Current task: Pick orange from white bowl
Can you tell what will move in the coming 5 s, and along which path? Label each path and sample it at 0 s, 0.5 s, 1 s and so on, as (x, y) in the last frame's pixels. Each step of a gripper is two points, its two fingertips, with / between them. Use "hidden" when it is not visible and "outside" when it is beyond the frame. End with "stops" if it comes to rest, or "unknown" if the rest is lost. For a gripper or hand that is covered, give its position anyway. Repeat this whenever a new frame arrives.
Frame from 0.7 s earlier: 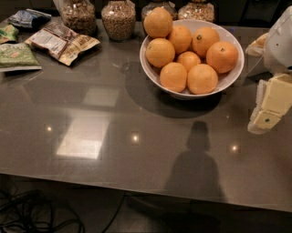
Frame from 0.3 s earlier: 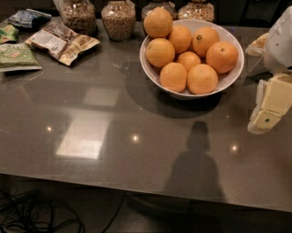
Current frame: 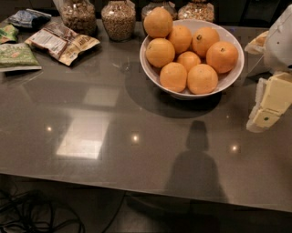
robot gripper with cream fingers: (252, 129)/(246, 49) (223, 107)/(226, 35) (204, 89)/(216, 24) (190, 74)/(211, 14) (176, 60)/(206, 4) (166, 36)/(194, 0) (160, 26)/(185, 0) (156, 22)/(177, 0) (151, 26)/(172, 0) (151, 27)/(173, 1) (150, 29)/(172, 4)

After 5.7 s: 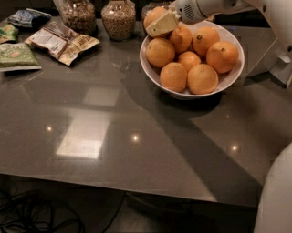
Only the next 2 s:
robot gripper with cream fingers: (148, 31)/(169, 7) (148, 33)/(167, 8) (148, 34)/(166, 10) (148, 34)/(164, 12) (147, 34)/(162, 14)

